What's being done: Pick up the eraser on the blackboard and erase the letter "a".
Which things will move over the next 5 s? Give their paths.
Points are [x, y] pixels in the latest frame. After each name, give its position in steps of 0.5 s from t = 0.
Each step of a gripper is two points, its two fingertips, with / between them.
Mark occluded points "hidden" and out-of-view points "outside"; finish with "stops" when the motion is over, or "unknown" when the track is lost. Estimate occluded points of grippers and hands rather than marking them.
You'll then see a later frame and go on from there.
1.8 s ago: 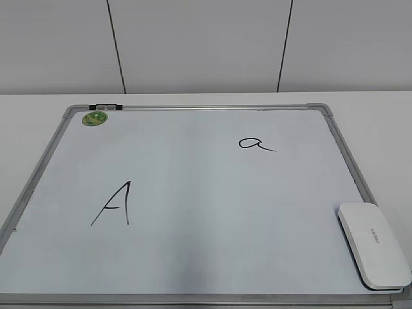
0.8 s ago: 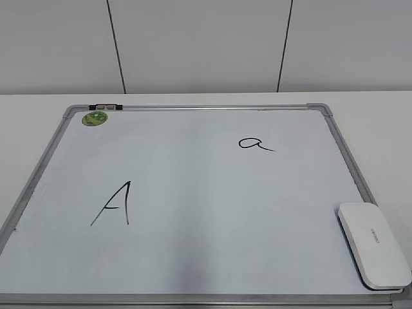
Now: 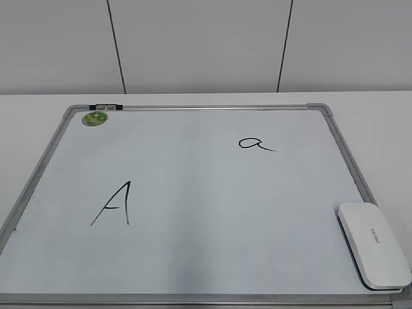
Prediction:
robot's left gripper: outside outside outside [7, 136]/[40, 138] [20, 158]/[48, 153] [32, 162]/[53, 158] [21, 158]/[38, 154] [32, 161]/[46, 156] [35, 164]/[47, 160] [38, 166]/[47, 163] [39, 166]/[47, 163]

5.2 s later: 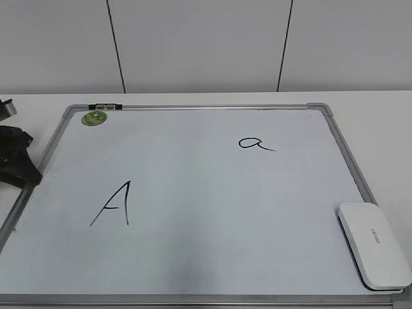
white eraser: [374, 245] [374, 245] [374, 245] [374, 245] [374, 245] [374, 245] [375, 246] [370, 237] [343, 195] [316, 153] [300, 144]
robot's right gripper: outside outside outside outside [398, 224]/outside [362, 241]/[408, 239] [351, 249]/[395, 248] [355, 251]/[390, 249] [357, 235]/[393, 234] [306, 155]/[339, 152] [275, 137]/[302, 132]

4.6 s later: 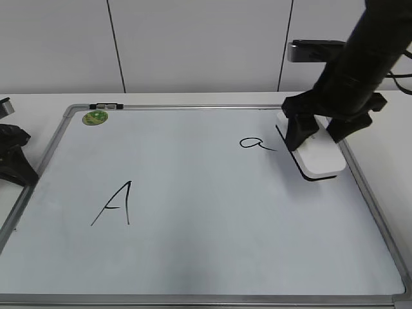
white eraser: [311, 144] [298, 144] [284, 144] [281, 144] [259, 148] [238, 155] [256, 148] [289, 134] [283, 112] [277, 89] [286, 81]
robot's right gripper: [294, 149]/[326, 146] [271, 136]/[297, 131] [269, 144]/[293, 138] [267, 145]/[291, 139] [244, 151]/[268, 144] [220, 159]/[244, 150] [245, 149]/[269, 142] [279, 140]/[304, 135] [261, 143]/[285, 139] [224, 128]/[249, 122] [261, 79]/[291, 71]

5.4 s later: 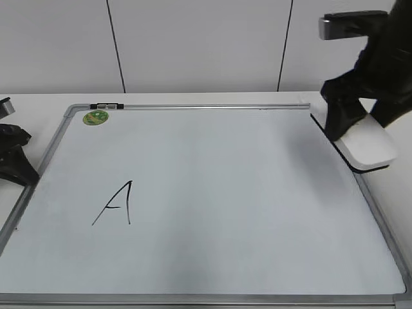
white eraser: [353, 133] [351, 157] [344, 169] [342, 164] [344, 168] stops
robot's left gripper: [44, 168]/[46, 167] [44, 168]/[46, 167] [44, 168]/[46, 168] [44, 168]/[46, 168] [44, 168]/[46, 168] [44, 168]/[46, 168] [44, 168]/[46, 168] [44, 168]/[46, 168] [42, 161]/[50, 158] [28, 120]/[46, 113] outside/[17, 56]
robot's right gripper: [326, 132]/[360, 124] [349, 152]/[383, 152] [327, 167]/[357, 169] [324, 161]/[354, 163] [326, 166]/[356, 168] [326, 168]/[356, 169] [325, 169]/[356, 170] [323, 163]/[356, 165] [322, 135]/[355, 137] [321, 133]/[354, 135] [339, 72]/[376, 75]

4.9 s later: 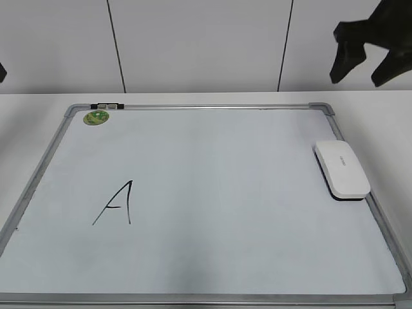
robot's left gripper: outside/[19, 68] outside outside stops
robot's right gripper: [333, 86]/[369, 89] outside outside stops

